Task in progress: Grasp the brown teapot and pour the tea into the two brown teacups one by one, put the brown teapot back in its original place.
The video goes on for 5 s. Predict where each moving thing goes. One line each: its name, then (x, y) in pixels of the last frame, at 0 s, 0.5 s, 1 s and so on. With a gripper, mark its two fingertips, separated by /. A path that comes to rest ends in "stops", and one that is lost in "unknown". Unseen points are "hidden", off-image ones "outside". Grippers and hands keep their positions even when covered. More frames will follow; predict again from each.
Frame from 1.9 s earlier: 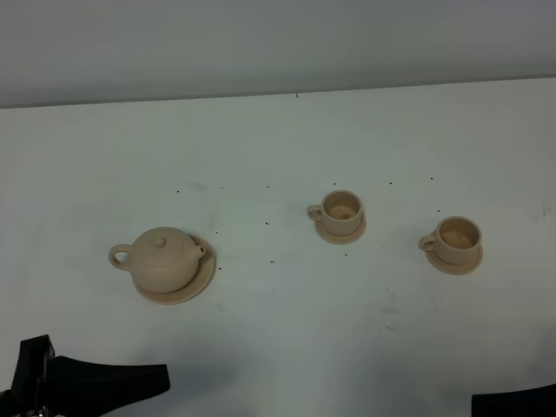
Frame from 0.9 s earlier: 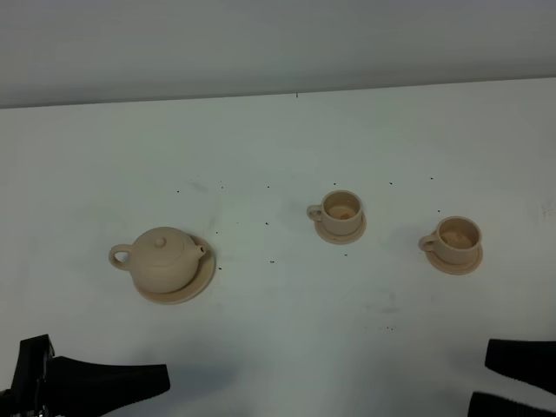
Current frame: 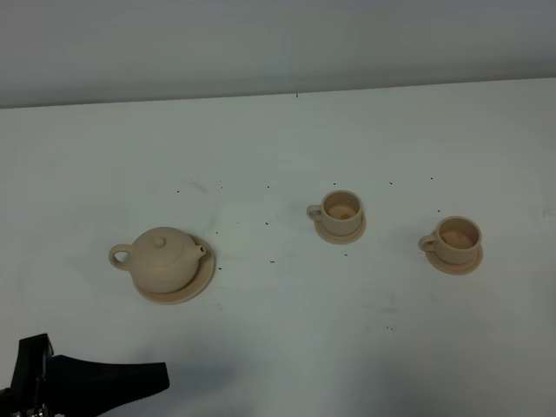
left gripper: (167, 375)/(178, 415) (168, 377)/(178, 415) (166, 373)/(178, 415) (164, 368)/(178, 415) (143, 325)/(166, 367) (91, 262)/(117, 277) (108, 226)/(118, 239) (89, 220)/(94, 240) (77, 238)/(80, 256) (53, 243)/(55, 259) (86, 227)/(90, 239)

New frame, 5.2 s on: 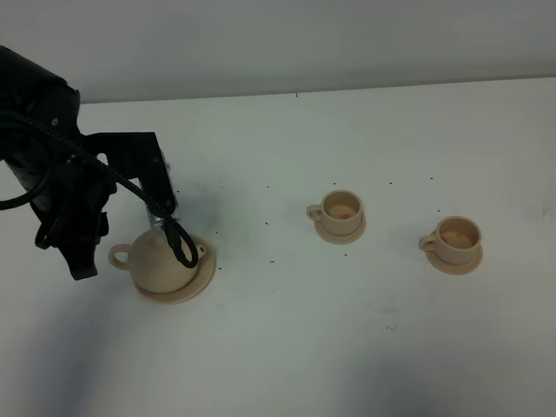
left gripper: (97, 222)/(102, 232) (110, 212)/(114, 222) (134, 222)/(138, 231) (128, 222)/(132, 232) (124, 230)/(125, 240) (121, 237)/(118, 248) (122, 241)/(118, 253) (126, 244)/(124, 255) (130, 247)/(130, 258) stops

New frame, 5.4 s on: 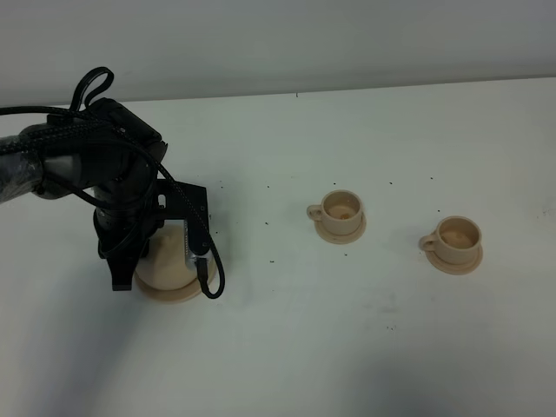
brown teapot: (166, 257) (168, 253) (170, 249) (166, 243) (176, 238) (178, 236) (227, 219) (283, 199) (339, 179) (364, 184) (383, 195)
left gripper: (135, 249)/(135, 257) (137, 244)/(137, 251) (138, 238)/(138, 246) (133, 232)/(133, 239) (142, 233)/(143, 240) (144, 232)/(145, 239) (194, 213)/(194, 220) (250, 192)/(250, 199) (306, 170)/(306, 177) (332, 174)/(331, 181) (351, 182)/(350, 189)

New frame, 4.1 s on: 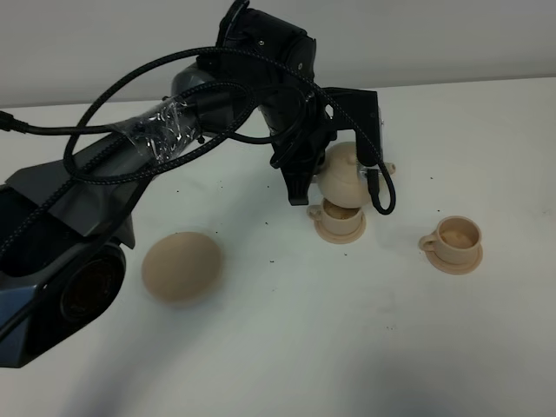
brown teapot: (348, 175) (367, 186) (386, 197) (402, 203) (404, 193) (408, 183) (414, 183) (420, 186) (423, 185) stops
left gripper: (315, 167)/(315, 174) (335, 175)/(334, 182) (354, 183)/(353, 190) (370, 188)/(368, 195) (371, 180)/(370, 187) (378, 167)/(376, 174) (388, 162)/(385, 168) (398, 161)/(394, 167) (403, 159)/(400, 164) (408, 157)/(404, 162) (411, 155)/(407, 160)

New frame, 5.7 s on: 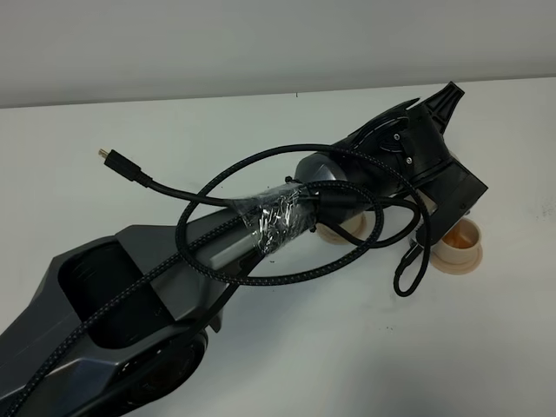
brown teapot: (428, 182) (427, 179) (425, 176) (426, 175) (426, 174) (427, 172) (429, 169) (431, 167) (432, 166) stops
left gripper: (415, 151)/(412, 156) (415, 148)/(411, 153) (414, 145)/(411, 150) (415, 144)/(412, 149) (415, 143)/(412, 148) (417, 141)/(413, 146) (421, 137)/(417, 143) (424, 135)/(420, 140) (425, 133)/(422, 138) stops

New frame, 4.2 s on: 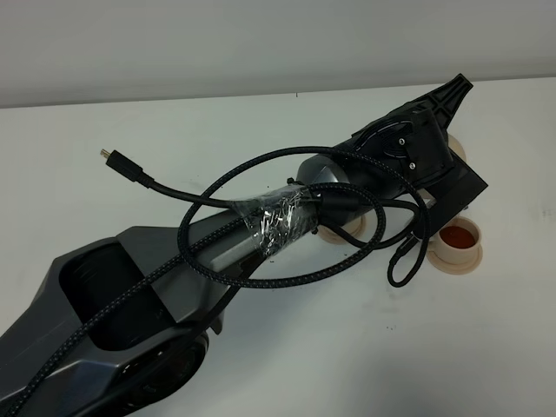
brown teapot: (433, 165) (435, 165) (437, 164) (437, 168) (429, 173) (400, 179) (381, 187) (384, 194) (370, 177) (338, 159) (303, 144)
left gripper: (426, 132)/(422, 137) (427, 132)/(424, 137) (429, 131)/(426, 137) (427, 136)/(423, 141) (413, 144)/(409, 149) (375, 156)/(372, 161) (351, 169)/(348, 176) (352, 178)/(350, 185) (338, 163)/(336, 170) (306, 147)/(304, 154) (270, 133)/(268, 140)

